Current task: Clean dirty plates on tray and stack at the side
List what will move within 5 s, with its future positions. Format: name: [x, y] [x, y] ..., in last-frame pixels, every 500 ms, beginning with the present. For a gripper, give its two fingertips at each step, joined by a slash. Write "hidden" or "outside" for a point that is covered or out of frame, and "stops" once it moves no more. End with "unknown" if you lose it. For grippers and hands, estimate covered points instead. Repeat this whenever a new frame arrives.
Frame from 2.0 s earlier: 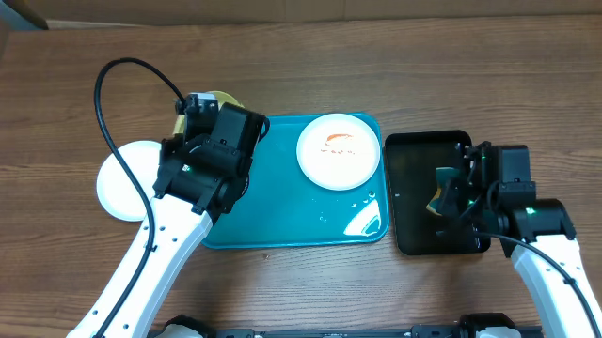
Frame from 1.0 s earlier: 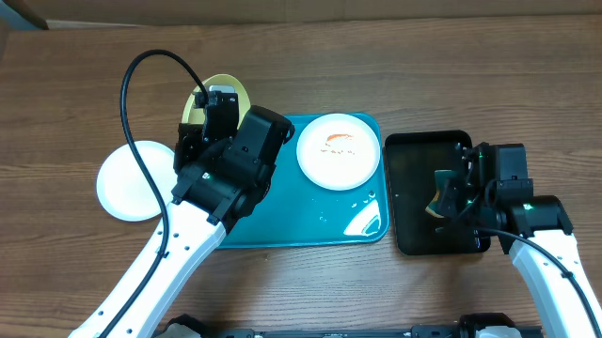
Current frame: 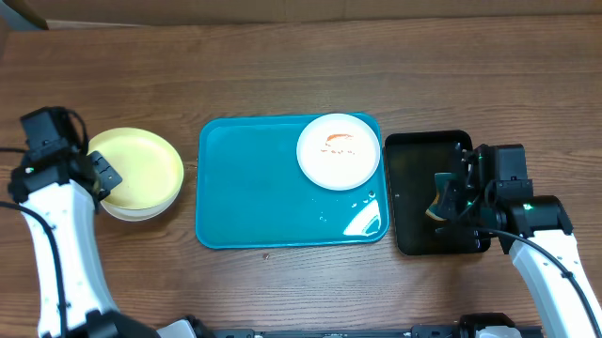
yellow plate: [134, 168] [139, 176] stops
white plate: [339, 151] [339, 151] [339, 151] [339, 151] [333, 154] [326, 167] [318, 189] [321, 199] [324, 199] [326, 199] [330, 200]
green and yellow sponge: [443, 197] [443, 198] [443, 199] [443, 200] [443, 200] [435, 199] [418, 198] [371, 199] [344, 197] [334, 202] [328, 204]
robot's left gripper: [93, 189]/[93, 189] [95, 199]/[111, 185] [188, 151]/[214, 144] [278, 131]/[306, 138] [285, 165]/[303, 167] [279, 192]/[285, 192] [273, 194]/[273, 194] [284, 195]/[284, 195] [284, 195]/[284, 195] [286, 196]/[286, 196] [292, 197]/[292, 197]
robot's right gripper: [449, 205]/[450, 205] [450, 206]/[450, 206] [450, 207]/[450, 208] [450, 208]/[450, 208] [450, 208]/[450, 208] [450, 208]/[450, 209] [435, 199]/[435, 199] [372, 197]/[372, 197] [348, 201]/[349, 201] [334, 184]/[334, 184] [344, 214]/[344, 214]

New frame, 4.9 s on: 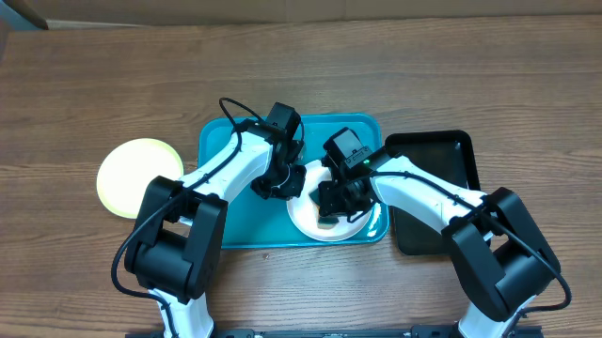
white plate: [329, 200] [330, 200] [331, 200] [331, 199] [330, 201] [326, 198] [307, 187] [268, 150] [266, 130] stops
green and yellow sponge: [326, 207] [334, 195] [338, 187] [338, 183] [329, 189] [348, 202] [416, 165] [436, 193] [426, 199] stops
robot's left gripper: [290, 196]/[290, 197] [292, 198]/[292, 198] [291, 199]/[291, 199] [291, 199]/[292, 199] [291, 199]/[291, 199] [289, 200]/[290, 200] [269, 178]/[269, 178] [230, 143]/[230, 143] [236, 132]/[236, 132] stops
robot's right gripper: [336, 213]/[336, 213] [357, 185]/[358, 185] [340, 203]/[341, 203] [367, 193]/[368, 193] [324, 199]/[327, 198] [351, 214]/[351, 213] [421, 171]/[421, 171] [443, 201]/[443, 201] [434, 205]/[434, 205] [431, 214]/[431, 214] [433, 198]/[433, 198]

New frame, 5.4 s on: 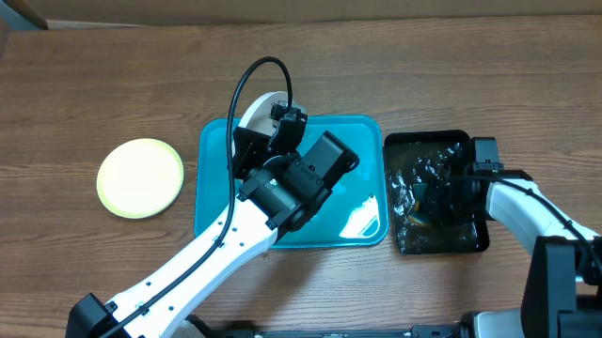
white plate: [267, 129] [266, 130] [258, 135] [244, 141] [208, 152] [172, 163] [143, 172] stops
green and yellow sponge: [423, 205] [430, 182] [430, 193] [431, 202] stops
robot's left gripper: [237, 131]/[237, 131] [240, 133]/[240, 133] [241, 135]/[241, 135] [205, 145]/[205, 145] [129, 170]/[129, 170] [93, 189]/[93, 189] [98, 195]/[117, 178] [128, 166]/[163, 145] [164, 223]/[212, 208] [156, 220]/[209, 214] [153, 225]/[208, 221]
robot's right gripper: [427, 213]/[428, 213] [438, 185]/[438, 185] [421, 204]/[435, 206] [417, 186]/[461, 191] [420, 181]/[468, 185] [416, 183]/[464, 187] [416, 184]/[464, 187] [404, 168]/[448, 171] [415, 187]/[462, 190] [435, 195]/[488, 195] [440, 197]/[494, 196]

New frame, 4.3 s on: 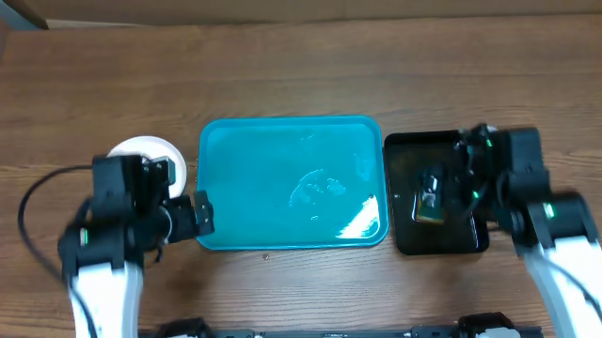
robot's left gripper: [162, 220]/[211, 209] [152, 223]/[207, 219] [153, 225]/[208, 221] [153, 225]/[208, 221] [154, 225]/[208, 221] [154, 226]/[208, 221] [154, 225]/[208, 221] [154, 225]/[208, 221] [163, 221]/[216, 222] [176, 189]/[228, 195] [179, 197]/[228, 200]
robot's right gripper: [426, 187]/[476, 188] [441, 197]/[495, 197] [440, 197]/[493, 196] [446, 189]/[502, 187] [445, 186]/[499, 178] [437, 192]/[486, 190] stops

